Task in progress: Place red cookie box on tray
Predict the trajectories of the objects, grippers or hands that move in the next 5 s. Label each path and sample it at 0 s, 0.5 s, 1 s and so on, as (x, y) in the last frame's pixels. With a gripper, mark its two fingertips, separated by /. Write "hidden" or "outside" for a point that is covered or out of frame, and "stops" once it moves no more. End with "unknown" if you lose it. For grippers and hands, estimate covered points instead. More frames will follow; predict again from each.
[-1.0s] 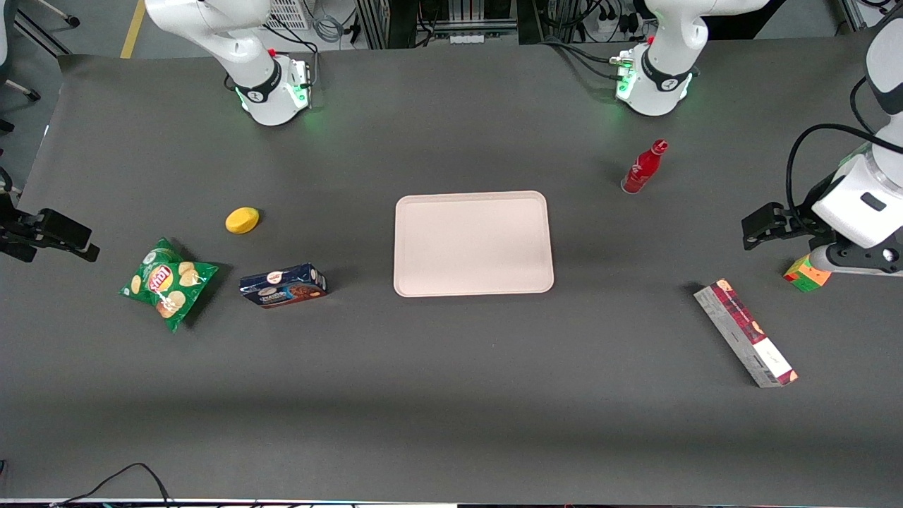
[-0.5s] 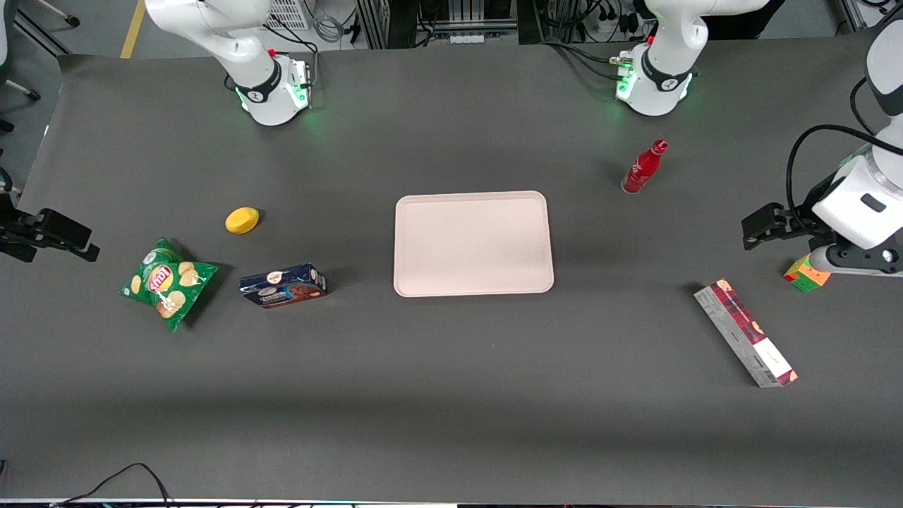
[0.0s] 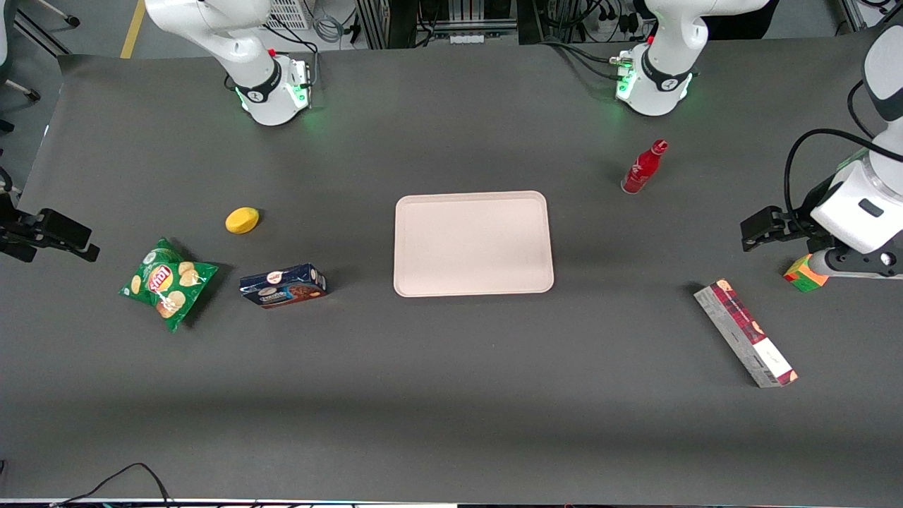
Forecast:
red cookie box: (745, 333) (745, 333) (745, 333) (745, 333) (745, 333) (745, 333) (745, 333) (745, 333) (757, 329) (785, 321) (778, 306)
gripper: (747, 247)/(807, 249) (762, 269)/(817, 264) (757, 311)/(799, 292) (753, 332)/(786, 305) (739, 348)/(770, 324) (731, 341)/(762, 319) (728, 339)/(760, 319) (728, 340)/(755, 322) (730, 336)/(739, 331) (769, 330)/(779, 325) (770, 312)/(783, 307)

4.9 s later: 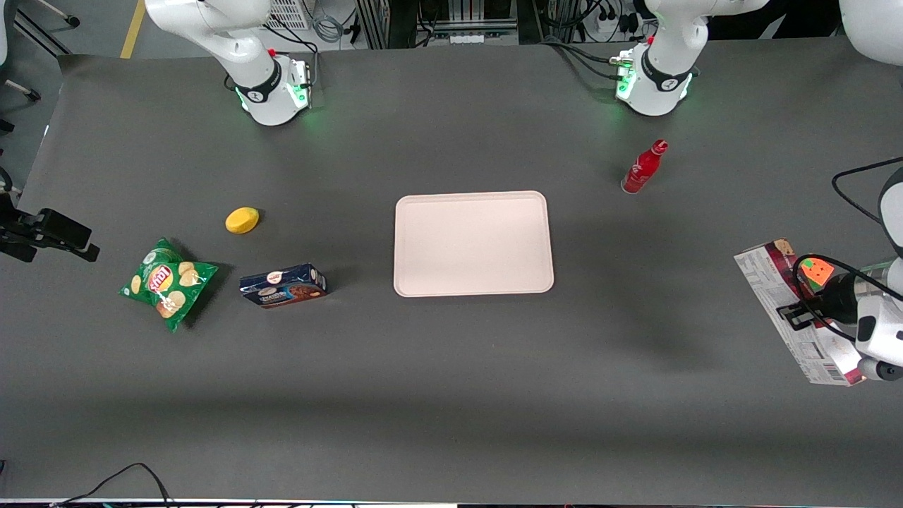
red cookie box: (799, 312) (699, 285) (597, 253) (534, 235) (509, 210) (517, 210) (526, 226) (527, 233) stops
gripper: (781, 313)/(792, 307) (702, 296)/(715, 293) (583, 258)/(599, 255) (522, 236)/(536, 235) (500, 212)/(512, 212) (509, 209)/(521, 209) (516, 227)/(528, 227) (519, 232)/(531, 231) (511, 234)/(542, 232) (508, 235)/(545, 232) (523, 238)/(566, 237)

